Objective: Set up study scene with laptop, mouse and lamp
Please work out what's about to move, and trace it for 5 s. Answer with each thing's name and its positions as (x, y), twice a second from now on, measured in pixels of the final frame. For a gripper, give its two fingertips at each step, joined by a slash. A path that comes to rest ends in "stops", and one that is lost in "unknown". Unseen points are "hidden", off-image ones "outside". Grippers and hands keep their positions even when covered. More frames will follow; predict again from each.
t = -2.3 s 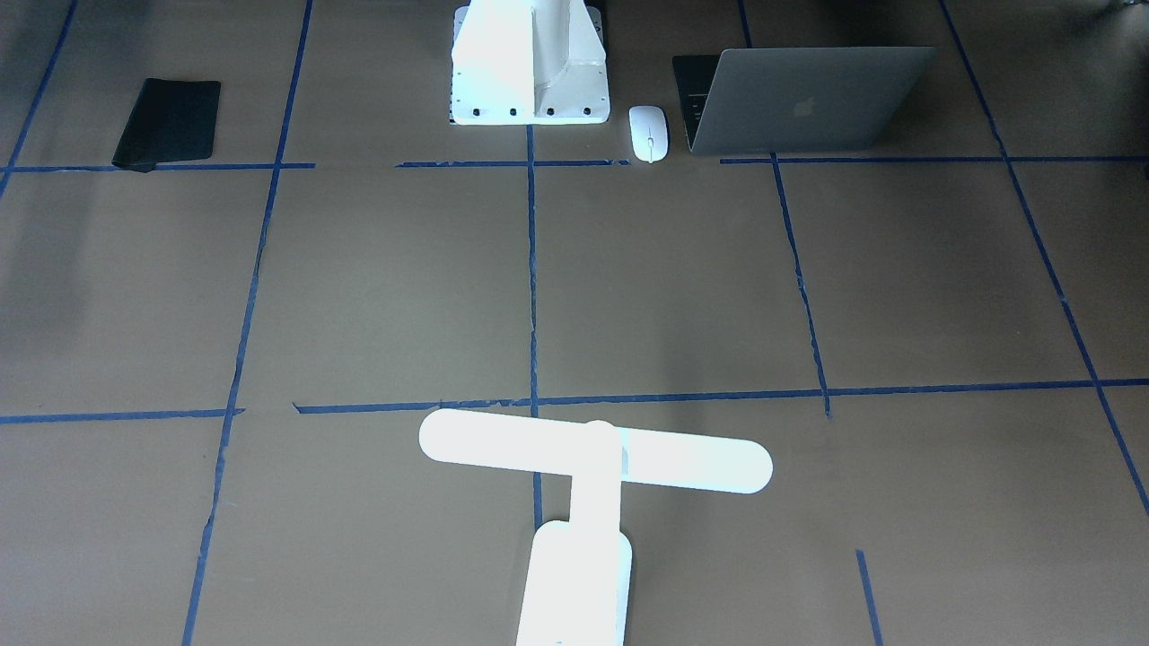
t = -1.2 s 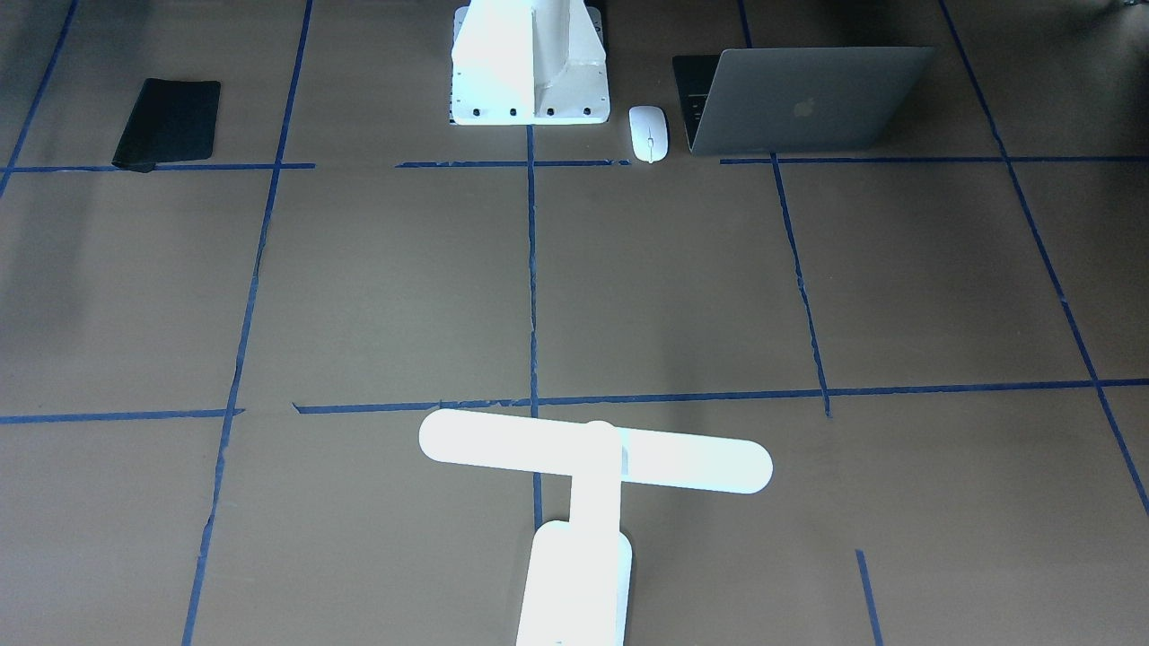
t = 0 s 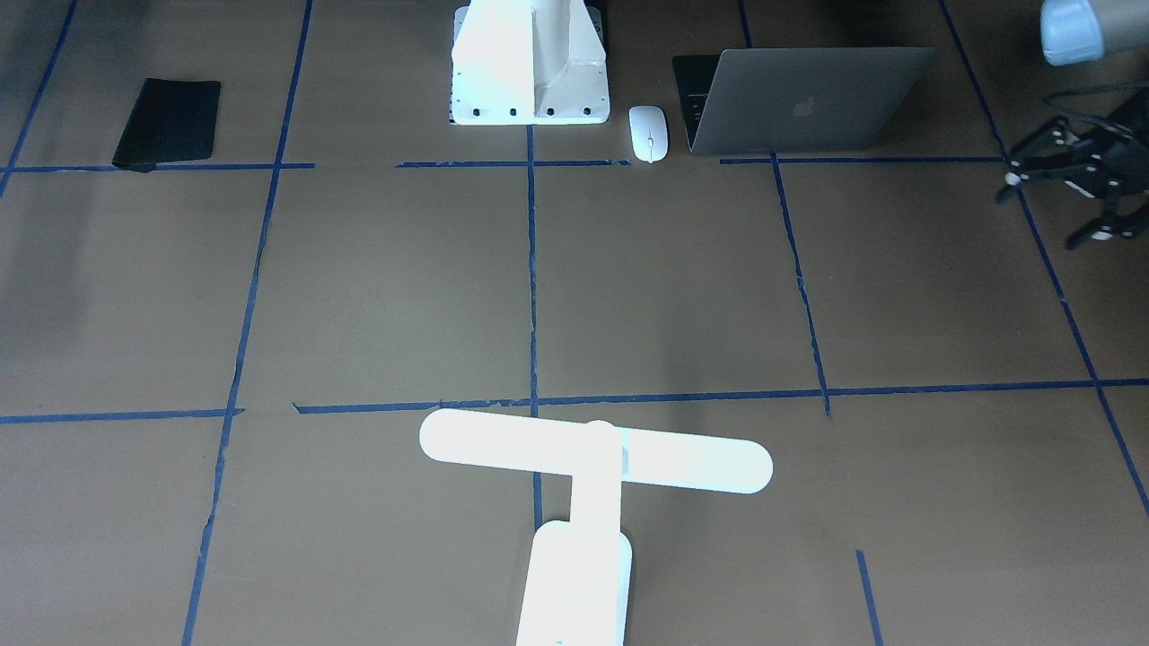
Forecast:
grey open laptop: (799, 101) (799, 101) (799, 101) (799, 101) (799, 101) (799, 101) (799, 101) (810, 107) (818, 134) (825, 171) (791, 243)
robot's left gripper: (1071, 241)/(1005, 200) (924, 167)/(879, 110) (815, 76)/(793, 12) (798, 70)/(779, 12) (803, 76)/(784, 21) (803, 81)/(786, 31) (802, 80)/(793, 47) (820, 80)/(819, 77) (849, 96)/(848, 93) (836, 130)/(836, 127) (787, 220)/(786, 217)

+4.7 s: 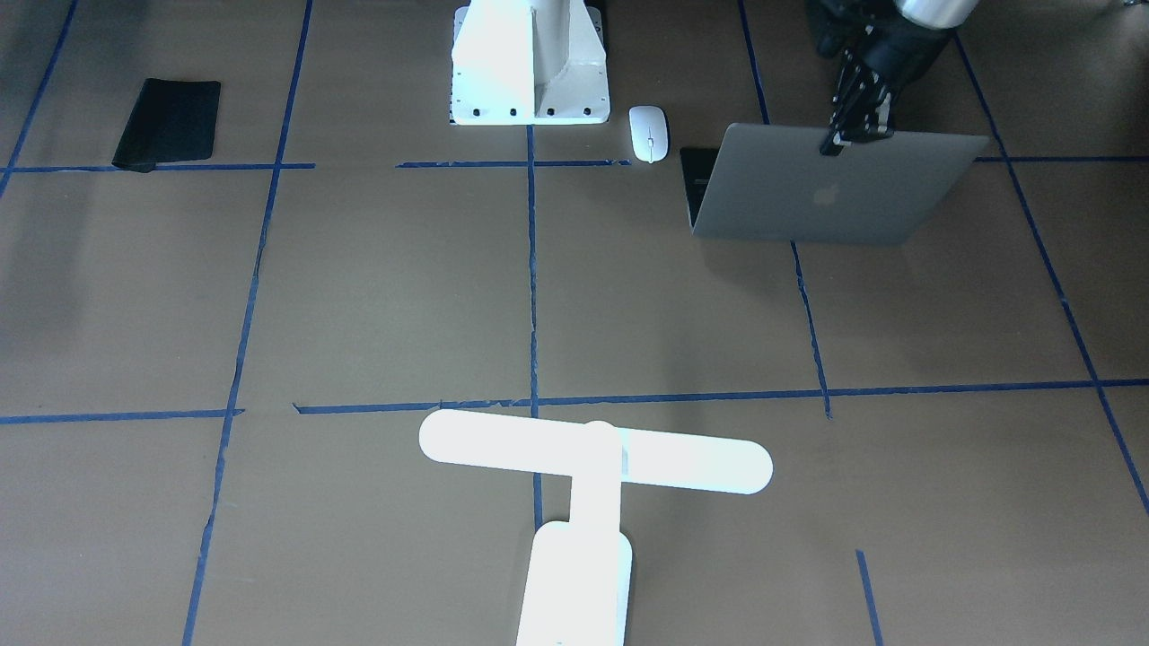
grey open laptop: (828, 183) (772, 273) (734, 312) (695, 351) (657, 389) stops
robot's left gripper: (825, 155)/(824, 152) (766, 247)/(765, 244) (696, 332)/(695, 328) (662, 387)/(661, 383) (664, 399)/(661, 387) (672, 399)/(664, 366) (750, 315)/(732, 279) (874, 260)/(826, 211) (1071, 229)/(995, 195) outside/(1105, 161) outside/(1127, 161)
robot's right gripper: outside outside outside outside outside outside outside outside outside outside (46, 142)/outside

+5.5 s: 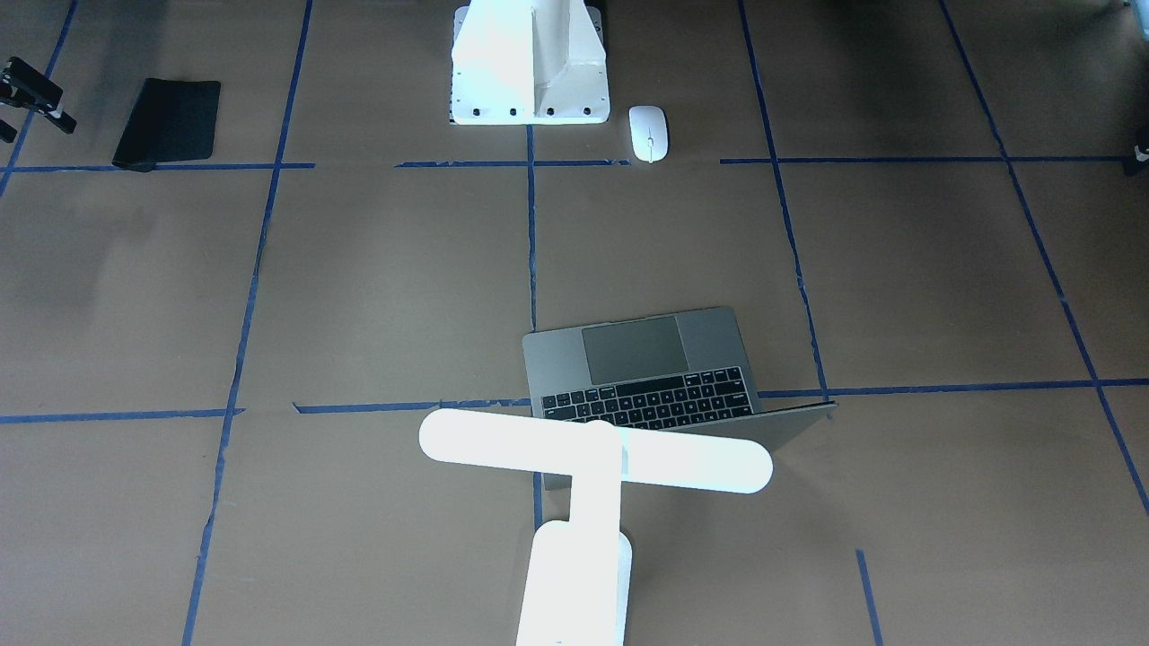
black mouse pad: (171, 122) (171, 122) (171, 122) (172, 121) (178, 120) (190, 128) (215, 155) (239, 183) (304, 246) (389, 328) (446, 386)
robot's right gripper: (78, 130)/(24, 139) (90, 135)/(38, 144) (116, 142)/(65, 150) (148, 144)/(99, 150) (159, 148)/(128, 153) (155, 149)/(154, 149) (175, 149)/(174, 150) (205, 197)/(205, 197) (264, 263)/(264, 263) (373, 366)/(372, 366) (421, 426)/(420, 426)

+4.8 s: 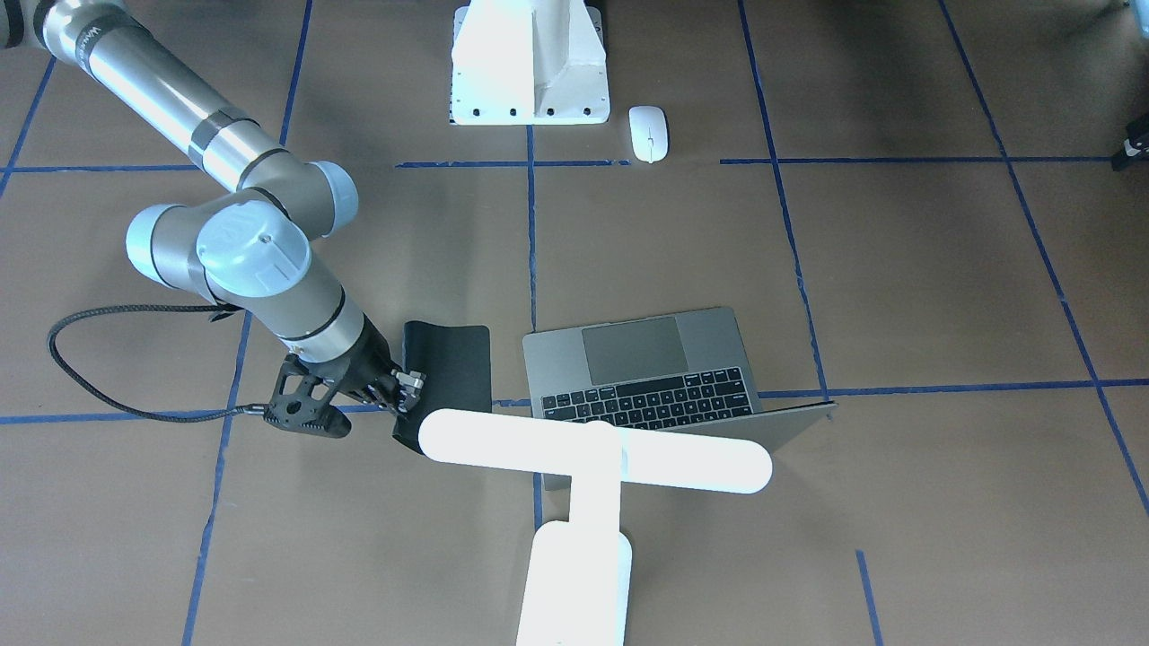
black mouse pad: (445, 382) (448, 392) (450, 403) (452, 413) stops
robot's left gripper: outside/(1117, 163) outside/(1117, 164) outside/(1116, 164) outside/(1080, 165) (1025, 168)/(956, 150) (893, 170)/(829, 162) (769, 155)/(712, 152) (693, 140)/(640, 138) (680, 136)/(629, 136) (677, 137)/(630, 137) (668, 138)/(635, 138)
robot's right gripper: (411, 413)/(410, 413) (431, 437)/(430, 437) (422, 445)/(389, 445) (328, 430)/(254, 439) (128, 369)/(41, 393) outside outside stops

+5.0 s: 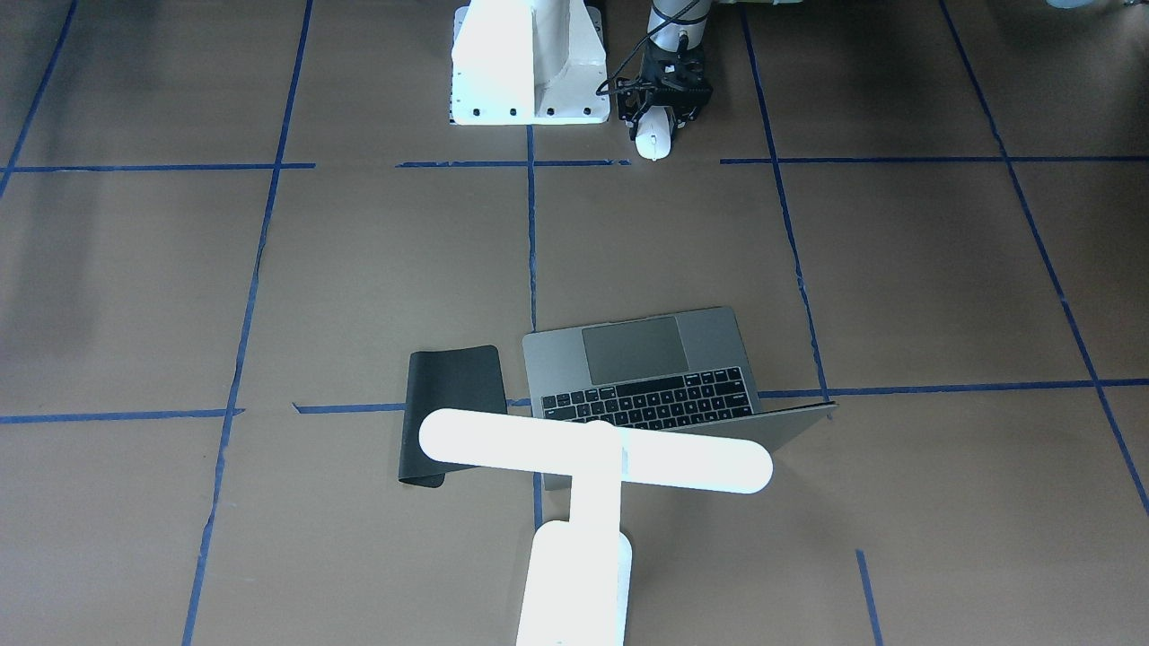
white computer mouse: (653, 133) (601, 183) (548, 233) (496, 284) hidden hidden hidden hidden (442, 407) stops
robot's left gripper: (668, 138)/(635, 138) (649, 145)/(614, 145) (587, 197)/(548, 197) (517, 281)/(474, 285) (475, 380)/(429, 386) (469, 412)/(423, 418) (472, 409)/(400, 415) (467, 377)/(394, 380) (569, 297)/(499, 295) (741, 221)/(673, 212) (988, 195)/(913, 179)

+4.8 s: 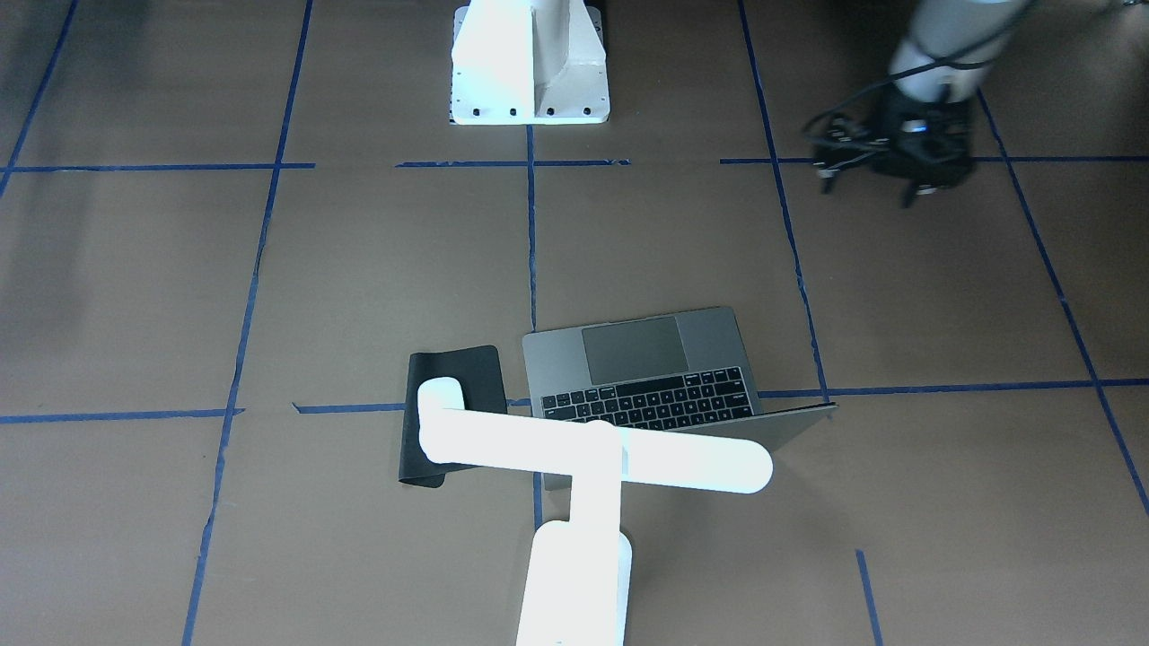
robot's left gripper: (900, 202)/(828, 190) (1139, 183)/(1062, 167) outside outside outside outside outside stops

